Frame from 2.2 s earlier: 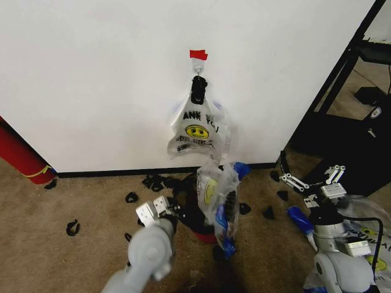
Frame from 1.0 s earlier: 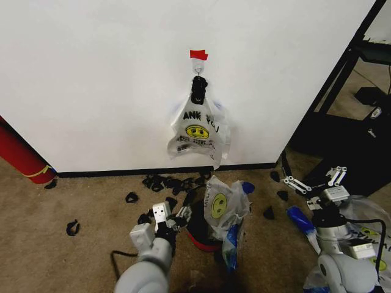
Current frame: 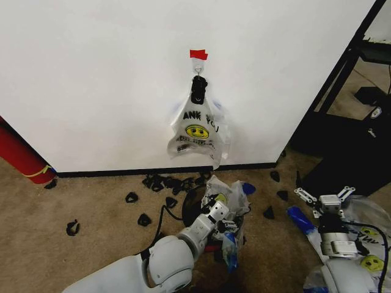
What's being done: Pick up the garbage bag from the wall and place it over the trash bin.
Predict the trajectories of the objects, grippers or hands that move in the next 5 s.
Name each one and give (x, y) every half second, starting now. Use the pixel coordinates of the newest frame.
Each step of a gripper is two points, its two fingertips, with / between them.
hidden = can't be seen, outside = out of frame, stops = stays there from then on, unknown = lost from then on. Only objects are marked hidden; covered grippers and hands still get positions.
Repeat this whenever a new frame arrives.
smiley plastic bag with blue handles: (227, 214) (227, 215) (226, 214) (225, 214) (224, 215) (224, 216) (225, 217) (225, 218) (225, 215) (226, 204) (227, 198)
red trash bin with black rim: (210, 218) (210, 218) (210, 218) (210, 218) (211, 218) (212, 218) (212, 218) (214, 221) (220, 219) (230, 210) (233, 201)
robot's left gripper: (219, 198)/(239, 215) (220, 202)/(229, 207) (214, 202)/(214, 203) (205, 202)/(205, 202) (204, 205)/(204, 205) (206, 207)/(206, 207) (212, 208)/(212, 208) (209, 206)/(209, 206) (203, 207)/(203, 207) (185, 203)/(185, 203) (186, 211)/(190, 212)
robot's right gripper: (332, 171)/(298, 174) (304, 178)/(277, 184) (270, 191)/(261, 194) (240, 206)/(240, 206) (247, 205)/(243, 205) (243, 212)/(230, 213) (242, 218)/(229, 218) (239, 216)/(236, 216) (245, 209)/(245, 209) (256, 199)/(255, 199) (260, 190)/(260, 190)

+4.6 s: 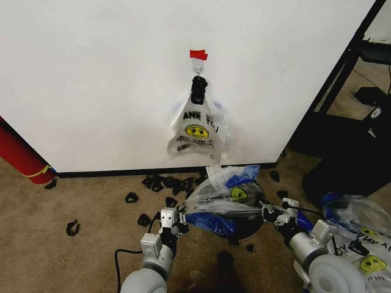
smiley plastic bag with blue handles: (225, 201) (227, 197) (221, 199) (217, 203) (215, 205) (217, 204) (218, 202) (220, 199) (221, 197) (217, 195) (216, 195)
red trash bin with black rim: (232, 209) (233, 200) (226, 201) (223, 203) (222, 203) (225, 204) (227, 203) (227, 201) (227, 199) (224, 198) (222, 197)
robot's left gripper: (184, 203)/(184, 203) (184, 207)/(192, 210) (199, 195)/(219, 213) (194, 184)/(214, 198) (196, 184)/(204, 189) (195, 181)/(195, 181) (180, 183)/(180, 183) (173, 177)/(179, 178) (196, 203)/(214, 222) (210, 217)/(224, 244) (213, 222)/(219, 234)
robot's right gripper: (258, 197)/(258, 197) (261, 189)/(260, 188) (250, 187)/(250, 188) (242, 189)/(242, 189) (242, 189)/(242, 189) (248, 187)/(248, 187) (253, 186)/(253, 186) (254, 189)/(254, 190) (256, 192)/(256, 192) (253, 191)/(252, 191) (250, 188)/(250, 188)

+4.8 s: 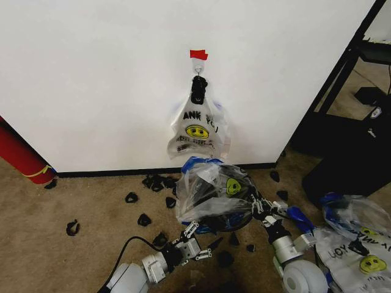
smiley plastic bag with blue handles: (215, 195) (216, 196) (216, 197) (214, 197) (217, 195) (221, 191) (219, 187) (215, 190) (210, 193) (201, 197) (196, 199)
red trash bin with black rim: (222, 198) (222, 197) (220, 197) (219, 198) (221, 198) (224, 194) (224, 190) (218, 193) (212, 196) (204, 199) (200, 201)
robot's left gripper: (212, 220)/(221, 238) (217, 230)/(218, 233) (225, 257)/(225, 257) (209, 245)/(209, 245) (198, 230)/(198, 230) (195, 230)/(195, 230) (186, 220)/(188, 235) (188, 178)/(206, 189) (213, 198)/(217, 199) (204, 186)/(204, 186) (196, 189)/(196, 189)
robot's right gripper: (251, 188)/(250, 188) (250, 187)/(250, 187) (246, 189)/(246, 189) (245, 192)/(245, 192) (249, 191)/(249, 191) (251, 188)/(251, 188) (250, 185)/(249, 185) (245, 188)/(244, 188) (240, 188)/(239, 188) (230, 190)/(229, 190) (230, 190)/(230, 190)

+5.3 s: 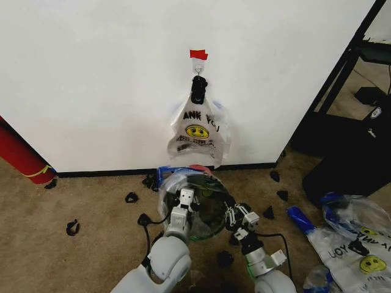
smiley plastic bag with blue handles: (194, 201) (187, 203) (186, 207) (187, 207) (188, 204) (183, 208) (179, 211) (181, 208) (180, 211) (187, 204) (208, 194)
red trash bin with black rim: (198, 202) (193, 206) (192, 207) (192, 205) (192, 206) (188, 209) (185, 210) (186, 207) (185, 211) (191, 204) (207, 198)
robot's left gripper: (192, 186)/(192, 186) (187, 183)/(187, 183) (186, 182)/(186, 182) (194, 186)/(194, 186) (198, 186)/(198, 186) (197, 185)/(197, 185) (195, 187)/(196, 187) (198, 204)/(198, 204) (199, 199)/(199, 199) (199, 199)/(199, 199) (191, 198)/(199, 202)
robot's right gripper: (223, 194)/(223, 194) (219, 199)/(218, 199) (214, 203)/(214, 203) (219, 200)/(219, 200) (216, 199)/(216, 199) (210, 202)/(210, 202) (209, 205)/(209, 205) (212, 199)/(212, 200) (211, 204)/(211, 204) (217, 197)/(217, 197) (234, 188)/(234, 188)

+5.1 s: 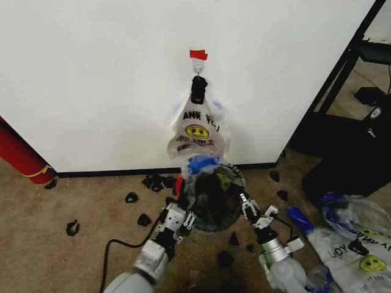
smiley plastic bag with blue handles: (213, 192) (212, 195) (208, 194) (204, 194) (201, 193) (201, 193) (202, 192) (201, 193) (201, 194) (203, 194) (210, 188)
robot's left gripper: (184, 194)/(196, 199) (176, 179)/(204, 191) (166, 173)/(191, 180) (162, 171)/(180, 175) (161, 172)/(174, 175) (150, 171)/(179, 176) (156, 179)/(182, 181) (161, 178)/(171, 178) (156, 169)/(156, 169) (169, 176)/(170, 176) (170, 176)/(170, 176)
robot's right gripper: (240, 186)/(239, 186) (238, 189)/(238, 189) (234, 188)/(234, 188) (228, 188)/(228, 188) (230, 186)/(230, 186) (232, 185)/(232, 185) (232, 184)/(231, 185) (232, 184)/(231, 184) (229, 188)/(228, 189) (236, 184)/(236, 184) (239, 183)/(239, 183)

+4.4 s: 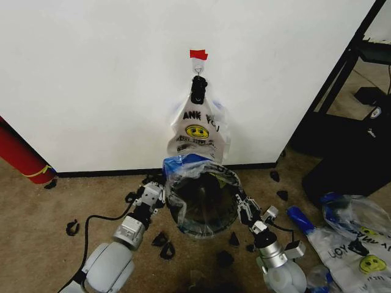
smiley plastic bag with blue handles: (201, 195) (209, 189) (216, 183) (222, 178) (223, 177) (220, 177) (217, 176) (215, 174) (214, 173) (218, 175) (207, 211)
red trash bin with black rim: (204, 199) (211, 192) (218, 186) (224, 180) (224, 179) (222, 180) (220, 179) (219, 178) (218, 176) (221, 178) (212, 212)
robot's left gripper: (168, 175)/(169, 175) (170, 176)/(170, 176) (163, 173)/(174, 177) (162, 184)/(183, 199) (179, 190)/(196, 208) (180, 190)/(188, 197) (175, 194)/(175, 194) (178, 200)/(178, 200) (171, 193)/(176, 197) (154, 188)/(167, 205) (154, 163)/(173, 185)
robot's right gripper: (235, 185)/(235, 185) (239, 184)/(239, 184) (246, 182)/(246, 182) (253, 178)/(253, 178) (252, 177)/(252, 177) (250, 177)/(250, 177) (251, 176)/(251, 176) (249, 176)/(249, 176) (248, 175)/(248, 175) (250, 178)/(250, 177) (242, 195)/(242, 195)

